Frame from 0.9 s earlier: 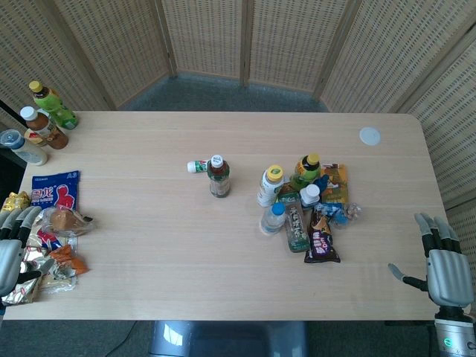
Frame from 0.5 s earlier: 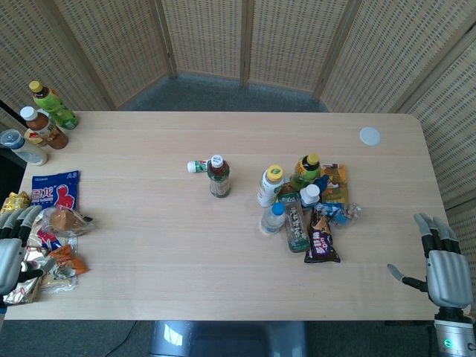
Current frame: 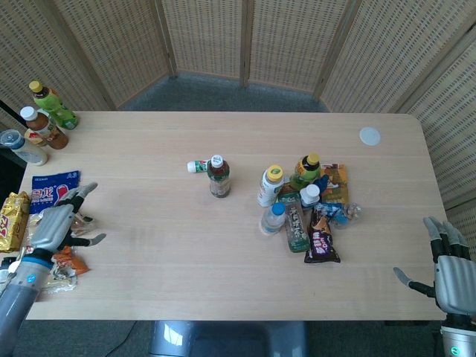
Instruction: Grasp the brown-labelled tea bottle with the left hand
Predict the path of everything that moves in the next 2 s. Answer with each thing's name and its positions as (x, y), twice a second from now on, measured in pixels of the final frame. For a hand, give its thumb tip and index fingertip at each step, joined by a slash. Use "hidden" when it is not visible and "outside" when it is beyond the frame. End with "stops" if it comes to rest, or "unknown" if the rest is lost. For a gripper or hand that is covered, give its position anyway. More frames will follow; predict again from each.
brown tea bottle with white cap: (219, 178) (219, 178) (219, 178) (220, 182) (208, 173)
left robot hand: (105, 235)/(96, 184) (166, 211)/(160, 165) (207, 197)/(201, 153) (224, 192)/(218, 162) (214, 180)/(207, 155)
right robot hand: (395, 268)/(425, 219) (409, 275)/(443, 226) (423, 279)/(462, 232) (434, 285)/(474, 238) (429, 284)/(471, 237)

